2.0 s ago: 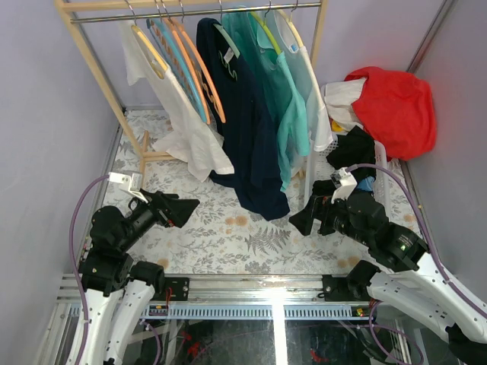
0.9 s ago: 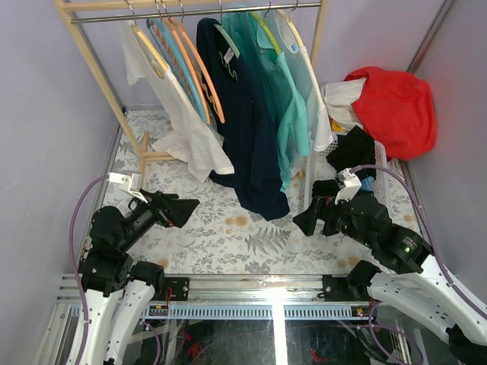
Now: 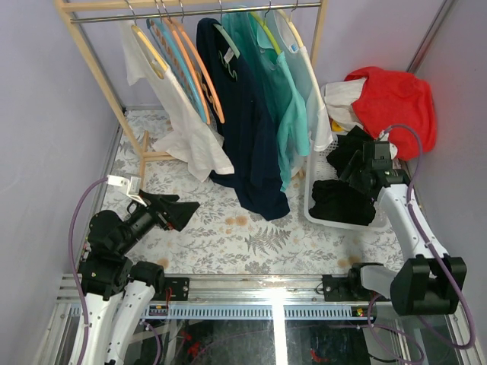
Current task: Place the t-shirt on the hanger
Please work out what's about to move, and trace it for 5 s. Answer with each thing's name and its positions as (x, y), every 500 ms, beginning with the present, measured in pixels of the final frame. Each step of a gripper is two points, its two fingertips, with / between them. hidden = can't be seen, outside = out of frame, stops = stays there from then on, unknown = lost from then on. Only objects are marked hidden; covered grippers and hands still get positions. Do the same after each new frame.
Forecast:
black t-shirt with blue print: (347, 180) (347, 180) (347, 180) (346, 179) (345, 179) (344, 180) (343, 181) (343, 180) (341, 174) (339, 172) (336, 173)
robot's left gripper: (180, 196)/(198, 202) (181, 196)/(199, 203) (181, 196)/(199, 203) (181, 196)/(199, 203) (181, 196)/(199, 203) (181, 196)/(199, 203) (182, 195)/(199, 203) (182, 195)/(200, 203) (185, 196)/(202, 205) (189, 172)/(201, 189) (230, 166)/(241, 180)
robot's right gripper: (343, 178)/(360, 188) (351, 184)/(361, 191) (356, 184)/(356, 184) (359, 166)/(359, 166) (359, 161)/(360, 162) (345, 171)/(356, 178) (334, 193)/(346, 204) (337, 190)/(337, 190) (355, 143)/(355, 143) (357, 126)/(357, 126) (357, 136)/(357, 136)

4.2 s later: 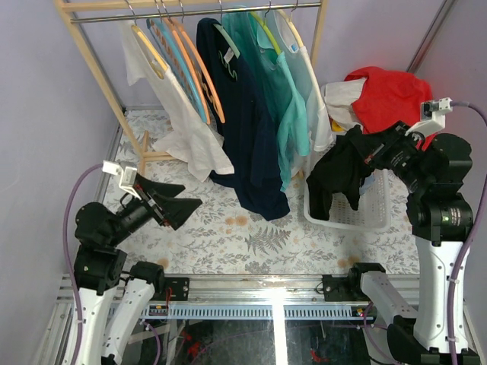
black t-shirt with blue print: (340, 172) (337, 173) (335, 173) (332, 174) (329, 175) (326, 176) (323, 176) (321, 177) (318, 178) (315, 179) (312, 182)
robot's left gripper: (186, 187)/(201, 199) (194, 161)/(205, 176) (271, 196)/(288, 214) (297, 202)/(318, 222) (312, 184)/(330, 199) (325, 178)/(325, 178) (324, 132)/(324, 132) (303, 133)/(303, 133) (308, 143)/(308, 143) (311, 140)/(311, 140) (323, 117)/(323, 117)
robot's right gripper: (352, 137)/(352, 137) (361, 124)/(361, 124) (355, 144)/(355, 144) (349, 156)/(349, 156) (346, 162)/(346, 162) (347, 162)/(347, 162) (355, 140)/(355, 140) (351, 157)/(366, 162) (322, 159)/(339, 164) (328, 160)/(348, 165) (339, 176)/(360, 171)

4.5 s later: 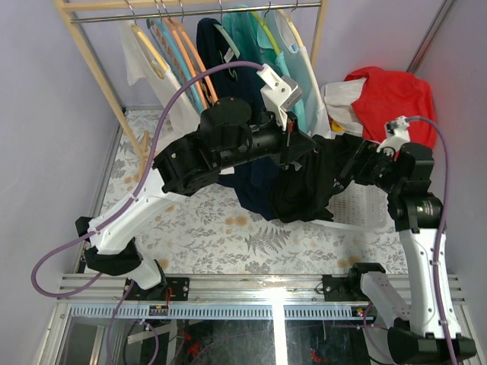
black t-shirt with blue print: (315, 179) (312, 182) (310, 186) (307, 189) (304, 193) (301, 196) (298, 200) (296, 203) (293, 206) (290, 210) (287, 213)
robot's left gripper: (311, 140)/(311, 140) (322, 117)/(322, 117) (328, 110)/(328, 110) (322, 104)/(322, 104) (289, 88)/(289, 88) (305, 75)/(305, 75) (318, 74)/(318, 74) (211, 119)/(211, 119) (200, 150)/(202, 151) (215, 161)/(229, 170) (236, 187)/(251, 205)
robot's right gripper: (328, 160)/(347, 165) (340, 176)/(361, 171) (332, 169)/(346, 170) (339, 163)/(341, 163) (388, 83)/(388, 83) (439, 76)/(439, 76) (425, 97)/(425, 97) (331, 148)/(331, 148) (322, 152)/(322, 152) (269, 181)/(269, 181) (261, 184)/(261, 184)

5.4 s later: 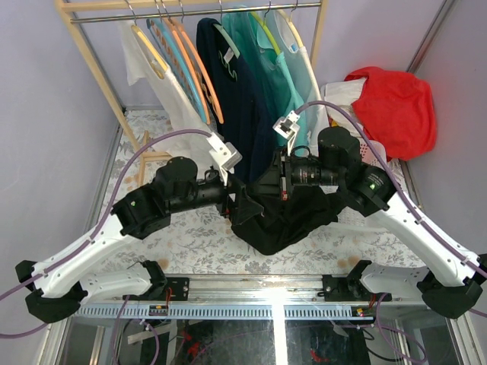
black t-shirt with blue print: (285, 216) (284, 215) (282, 214) (281, 213) (279, 213) (278, 212) (276, 211) (274, 210) (273, 209) stops
robot's left gripper: (249, 190)/(262, 207) (252, 197)/(252, 197) (238, 190)/(238, 190) (238, 188)/(238, 188) (239, 187)/(239, 187) (242, 183)/(242, 183) (242, 183)/(242, 183) (243, 183)/(243, 183) (244, 182)/(244, 182) (244, 182)/(244, 182) (239, 181)/(239, 181)
robot's right gripper: (248, 191)/(248, 191) (253, 183)/(253, 183) (280, 194)/(289, 185) (273, 204)/(283, 195) (276, 201)/(282, 195) (272, 210)/(278, 202) (272, 206)/(280, 197) (273, 204)/(281, 195) (270, 206)/(279, 196) (279, 197)/(280, 196) (285, 197)/(286, 196)

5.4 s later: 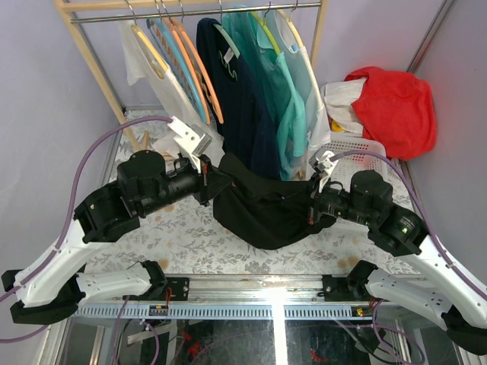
black t-shirt with blue print: (269, 207) (268, 206) (267, 205) (267, 204) (266, 203) (266, 202) (265, 201) (265, 200) stops
robot's left gripper: (231, 176)/(231, 176) (193, 146)/(193, 146) (209, 95)/(209, 95) (332, 131)/(332, 131) (301, 135)/(316, 146) (273, 167)/(288, 181) (294, 195)/(308, 211) (307, 189)/(323, 204) (307, 195)/(307, 195) (247, 182)/(247, 182) (237, 140)/(237, 140)
robot's right gripper: (282, 202)/(282, 202) (268, 165)/(268, 165) (283, 135)/(283, 135) (362, 175)/(362, 175) (335, 151)/(335, 151) (322, 139)/(322, 139) (317, 134)/(317, 134) (318, 132)/(318, 132) (326, 132)/(326, 132) (322, 142)/(322, 142) (317, 111)/(317, 111)

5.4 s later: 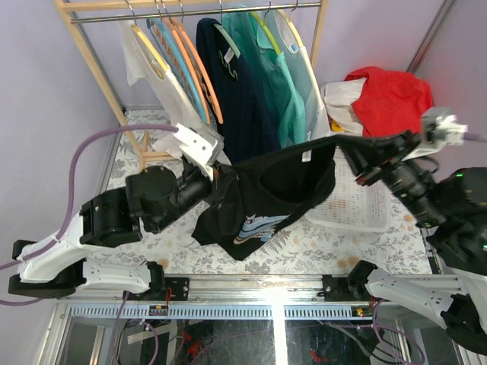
black t-shirt with blue print: (263, 196) (261, 198) (259, 199) (258, 201) (256, 203) (255, 204) (253, 206) (252, 208) (250, 209) (249, 211) (247, 212)
robot's left gripper: (234, 168)/(234, 168) (213, 189)/(218, 191) (224, 197)/(238, 205) (251, 204)/(269, 218) (250, 197)/(264, 204) (236, 209)/(251, 222) (252, 216)/(264, 228) (263, 223)/(263, 223) (239, 195)/(239, 195) (208, 163)/(208, 163) (199, 132)/(199, 132)
robot's right gripper: (332, 135)/(332, 135) (282, 180)/(282, 180) (290, 169)/(290, 169) (294, 157)/(294, 157) (294, 159)/(294, 159) (310, 163)/(310, 163) (312, 167)/(312, 167) (312, 169)/(312, 169) (314, 167)/(314, 167) (312, 148)/(312, 148) (307, 123)/(307, 123)

